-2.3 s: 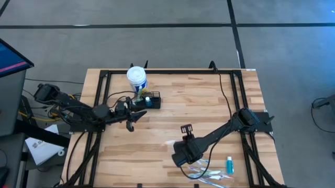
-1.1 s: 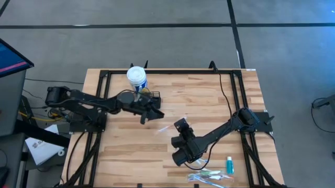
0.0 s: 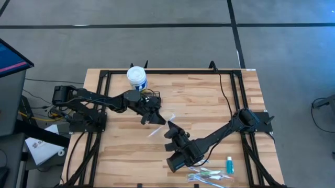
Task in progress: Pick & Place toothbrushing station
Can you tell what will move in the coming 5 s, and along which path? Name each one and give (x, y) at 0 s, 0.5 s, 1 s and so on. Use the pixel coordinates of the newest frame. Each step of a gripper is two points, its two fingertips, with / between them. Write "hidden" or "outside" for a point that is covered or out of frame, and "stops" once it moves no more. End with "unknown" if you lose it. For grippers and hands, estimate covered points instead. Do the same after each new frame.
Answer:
wrapped pale lavender toothbrush: (161, 126) (160, 125) (160, 125) (160, 126) (156, 120) (152, 113) (147, 107) (143, 98) (139, 93) (136, 93) (130, 92)
robot's left gripper: (166, 123)/(165, 124) (165, 125)/(164, 126) (164, 125)/(163, 126) (164, 126)/(164, 126) (164, 123)/(164, 124) (159, 114)/(159, 115) (151, 103)/(151, 104) (147, 95)/(147, 95) (142, 87)/(142, 87) (138, 86)/(138, 86) (133, 85)/(133, 86)
robot's right gripper: (169, 121)/(169, 121) (166, 121)/(166, 121) (166, 121)/(166, 121) (166, 122)/(165, 121) (167, 126)/(166, 125) (168, 125)/(167, 124) (169, 122)/(169, 121) (172, 117)/(172, 116) (177, 113)/(177, 111) stops

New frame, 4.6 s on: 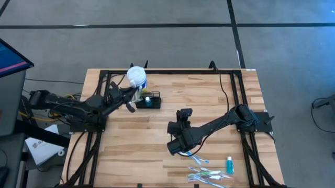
wrapped pale lavender toothbrush: (135, 92) (130, 92) (132, 92) (135, 93) (137, 94) (137, 94) (138, 95) (138, 96) (137, 97) stops

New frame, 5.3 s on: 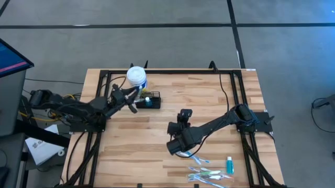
robot's left gripper: (138, 87)/(140, 90) (142, 94)/(144, 97) (150, 103)/(150, 107) (170, 124)/(170, 127) (179, 139)/(178, 142) (184, 148)/(182, 151) (186, 152)/(184, 155) (190, 155)/(188, 158) (193, 159)/(191, 161) stops
robot's right gripper: (178, 115)/(178, 114) (181, 128)/(181, 126) (188, 130)/(189, 129) (194, 127)/(194, 126) (196, 119)/(197, 118) (196, 111)/(197, 110) (197, 114)/(198, 113) stops

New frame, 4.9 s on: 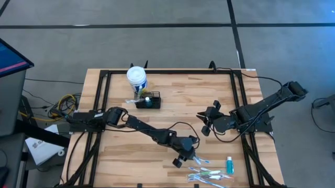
wrapped light blue toothbrush: (188, 153) (189, 152) (190, 152) (191, 151) (192, 150) (191, 148) (185, 140) (177, 128) (168, 116) (157, 106) (148, 99)
robot's left gripper: (194, 156)/(192, 159) (194, 155)/(192, 158) (194, 155)/(193, 157) (194, 154)/(194, 154) (197, 152)/(197, 152) (197, 150)/(197, 150) (188, 138)/(188, 138) (177, 125)/(177, 125) (168, 112)/(168, 112) (157, 101)/(157, 101) (146, 94)/(146, 94)

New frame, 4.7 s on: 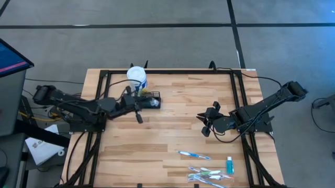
wrapped light blue toothbrush: (153, 102) (146, 97) (140, 94) (139, 93) stops
robot's left gripper: (152, 98)/(152, 98) (143, 93)/(143, 93) (138, 88)/(138, 88) (136, 86)/(136, 86) (134, 86)/(134, 86) (132, 87)/(132, 87) (131, 86)/(131, 86) (132, 87)/(132, 87) (131, 90)/(131, 90) (130, 89)/(131, 90) (129, 87)/(131, 88)

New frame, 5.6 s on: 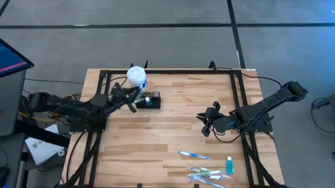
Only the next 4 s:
robot's left gripper: (139, 87)/(141, 89) (154, 86)/(156, 89) (148, 86)/(150, 88) (145, 86)/(147, 89) (144, 85)/(145, 88) (146, 90)/(147, 92) (154, 106)/(155, 109) (158, 109)/(158, 112) (158, 110)/(159, 114)
robot's right gripper: (196, 117)/(197, 115) (196, 117)/(197, 115) (196, 117)/(197, 115) (197, 117)/(197, 115) (197, 117)/(197, 115) (197, 118)/(197, 116) (202, 131)/(202, 129) (214, 143)/(215, 142) (226, 155)/(228, 155)

